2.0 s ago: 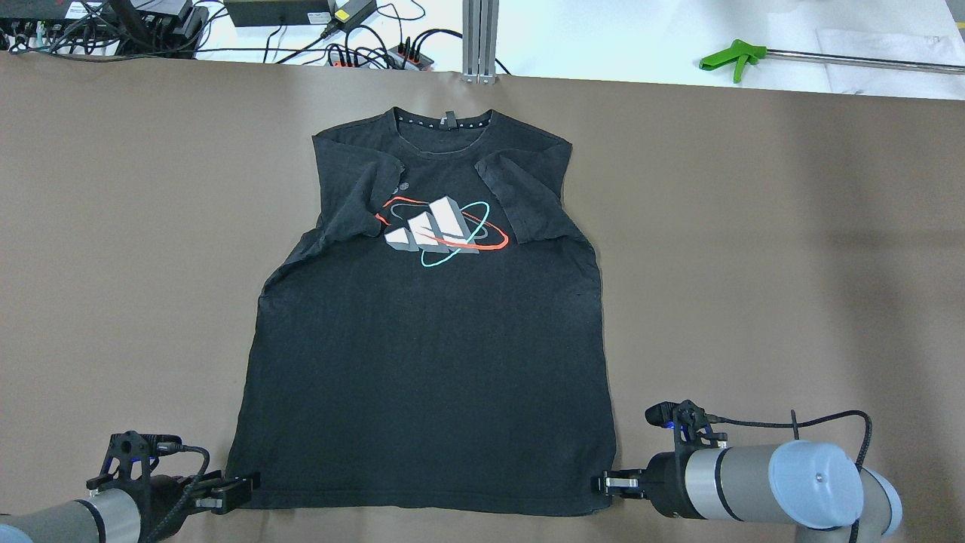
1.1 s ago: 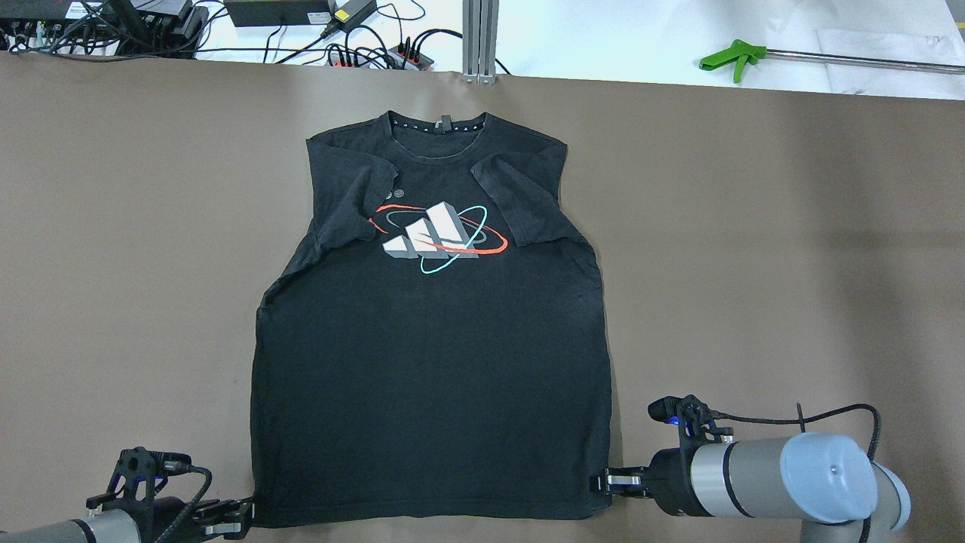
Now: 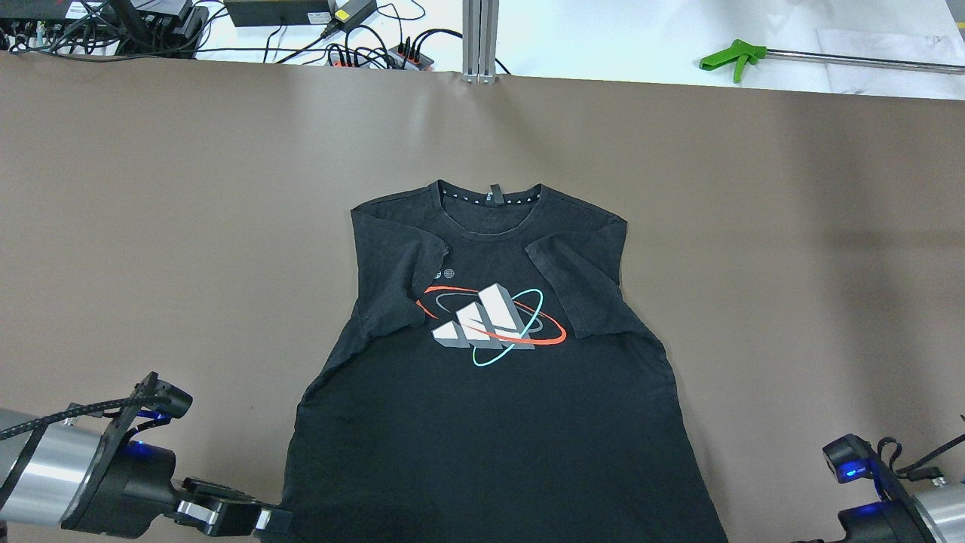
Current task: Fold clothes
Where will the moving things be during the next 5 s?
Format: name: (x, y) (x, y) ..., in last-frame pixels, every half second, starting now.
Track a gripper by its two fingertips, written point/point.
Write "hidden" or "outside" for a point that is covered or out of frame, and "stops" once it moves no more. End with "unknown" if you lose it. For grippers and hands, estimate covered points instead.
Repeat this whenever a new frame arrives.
black t-shirt: (493, 404) (492, 369) (492, 333) (487, 313) (488, 303) (491, 298) (493, 294) stops
robot's left gripper: (290, 522)/(291, 523) (293, 432)/(294, 432) (326, 353)/(327, 353) (296, 267)/(297, 266) (311, 217)/(313, 217) (311, 202)/(312, 201) (329, 187)/(330, 186) (335, 175)/(346, 169) (311, 151)/(350, 133) (301, 118)/(343, 95) (299, 114)/(341, 91)
robot's right gripper: outside (686, 462)/(687, 462) (703, 371)/(703, 371) (674, 303)/(675, 303) (690, 255)/(691, 256) (682, 220)/(683, 221) (676, 208)/(677, 208) (661, 199)/(674, 208) (668, 216)/(702, 238) (668, 294)/(702, 323) (646, 332)/(680, 359)

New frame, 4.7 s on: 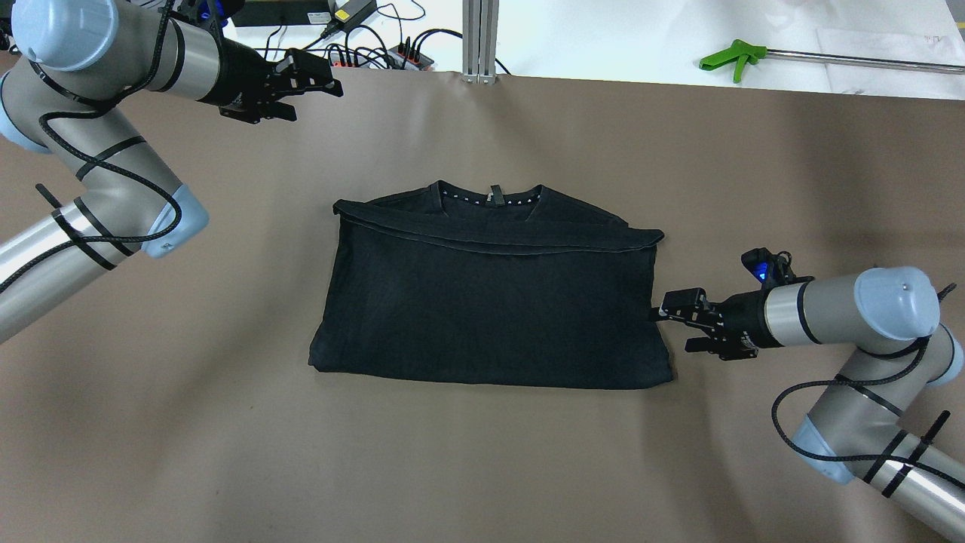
black t-shirt: (495, 291) (495, 291) (495, 291) (495, 291) (488, 311) (481, 332) (475, 352) (478, 358) stops
robot's left gripper: (299, 114)/(341, 91) (300, 112)/(343, 90) (304, 108)/(347, 85) (306, 108)/(349, 86) (306, 109)/(349, 88) (305, 109)/(348, 89) (303, 109)/(346, 89) (301, 113)/(344, 93) (291, 168)/(333, 150) (276, 273)/(314, 261) (265, 317)/(304, 307)
robot's right gripper: (652, 315)/(686, 343) (649, 345)/(684, 372) (649, 359)/(684, 385) (641, 369)/(671, 391) (649, 381)/(650, 382) (619, 418)/(620, 419) (555, 514)/(556, 514) (542, 493)/(571, 503) (595, 377)/(631, 399) (622, 316)/(657, 343) (626, 310)/(662, 336)

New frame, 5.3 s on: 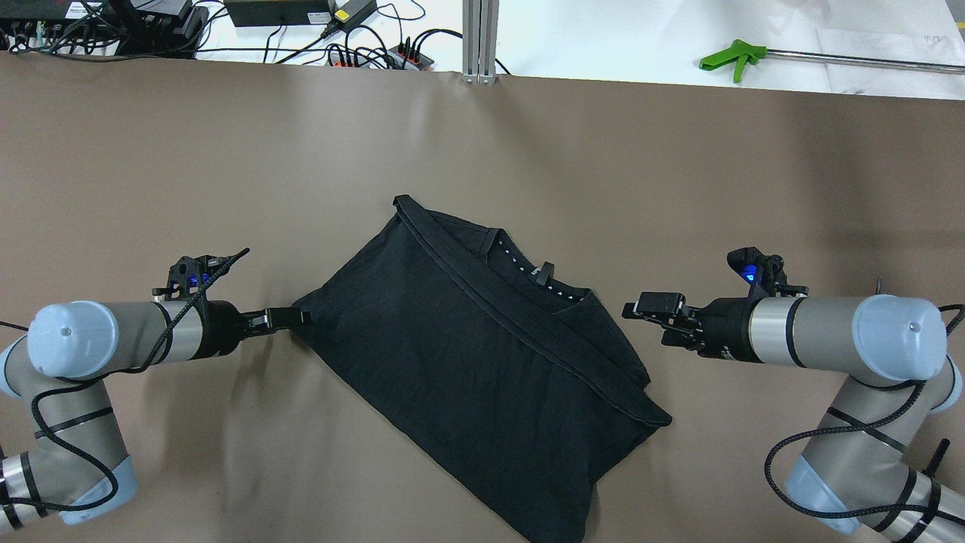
black t-shirt: (480, 362) (470, 357) (460, 352) (453, 344) (456, 313) (452, 281) stops
robot's left gripper: (271, 327)/(310, 318) (302, 323)/(330, 317) (301, 295)/(302, 294) (303, 240)/(305, 239) (363, 165)/(365, 165) (379, 116)/(383, 115) (348, 94)/(389, 86) (338, 89)/(386, 80) (335, 89)/(383, 80) stops
robot's right gripper: (625, 311)/(662, 336) (625, 311)/(661, 336) (623, 312)/(659, 337) (619, 312)/(656, 337) (617, 312)/(653, 337) (603, 321)/(640, 345) (559, 325)/(603, 343) (525, 372)/(581, 367) (520, 425)/(571, 406) (513, 436)/(555, 418) (511, 428)/(543, 415)

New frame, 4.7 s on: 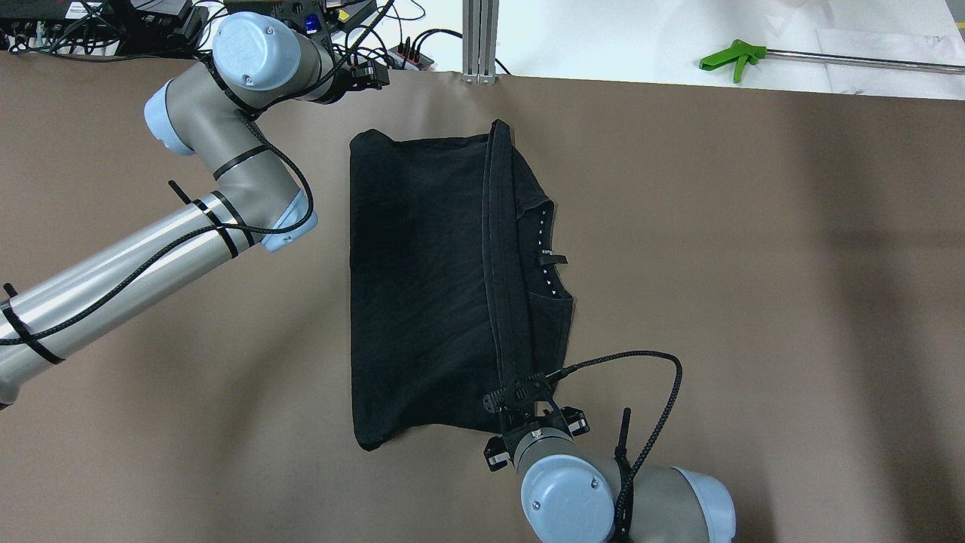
black t-shirt: (451, 284) (451, 284) (451, 284) (451, 284) (452, 284) (454, 284) (455, 284) (463, 293) (472, 304) (483, 316) (496, 334)
robot's right gripper: (511, 432)/(548, 417) (513, 423)/(531, 415) (514, 420)/(525, 416) (521, 417)/(522, 417) (542, 398)/(543, 398) (552, 392)/(553, 392) (563, 390)/(564, 389) (576, 390)/(577, 389) (587, 393)/(588, 393) (617, 442)/(618, 442) (640, 452)/(658, 466)

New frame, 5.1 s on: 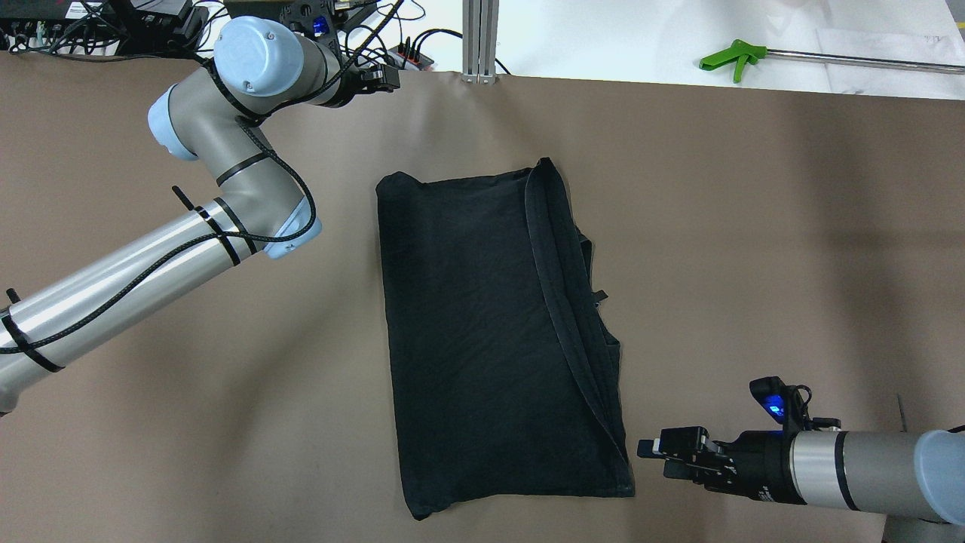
robot's left gripper: (342, 94)/(391, 87) (345, 94)/(393, 87) (348, 97)/(396, 90) (350, 97)/(398, 90) (346, 94)/(394, 88) (342, 91)/(390, 86) (339, 89)/(387, 84) (335, 88)/(383, 83) (332, 85)/(380, 79) stops
robot's right gripper: (640, 449)/(662, 467) (629, 405)/(665, 435) (580, 330)/(625, 356) (550, 273)/(600, 287) (522, 244)/(568, 253) (524, 218)/(564, 223) (517, 199)/(551, 201) (527, 206)/(553, 207) (541, 200)/(549, 200) (570, 188)/(577, 188) (575, 176)/(585, 175)

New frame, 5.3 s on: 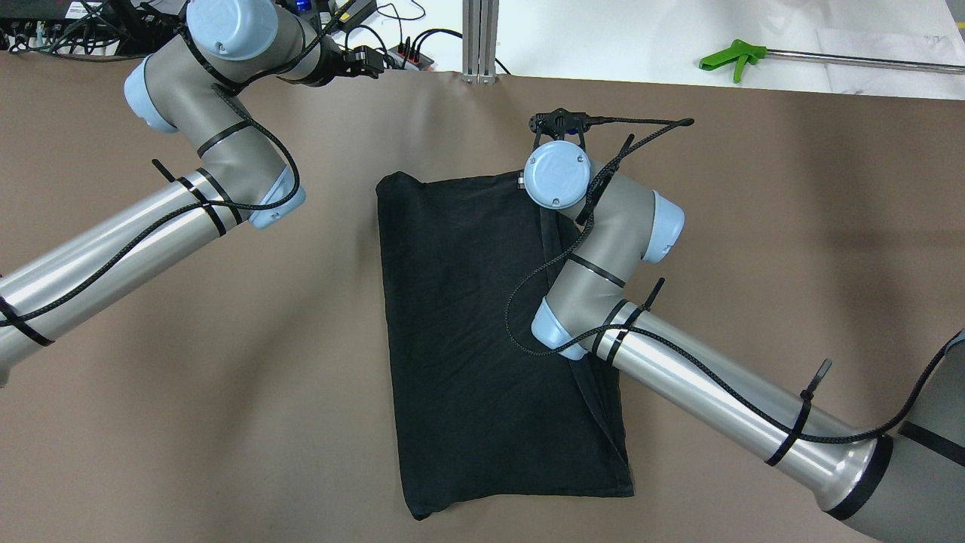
black t-shirt: (499, 338) (499, 338) (499, 338) (499, 338) (507, 330) (514, 324) stops
robot's right gripper: (554, 182)/(569, 182) (536, 209)/(546, 209) (542, 211)/(551, 212) (550, 207)/(558, 207) (564, 199)/(565, 198) (593, 193)/(595, 193) (570, 183)/(602, 181) (559, 225)/(606, 228) (574, 252)/(621, 254) (601, 257)/(648, 260) (613, 243)/(661, 247)

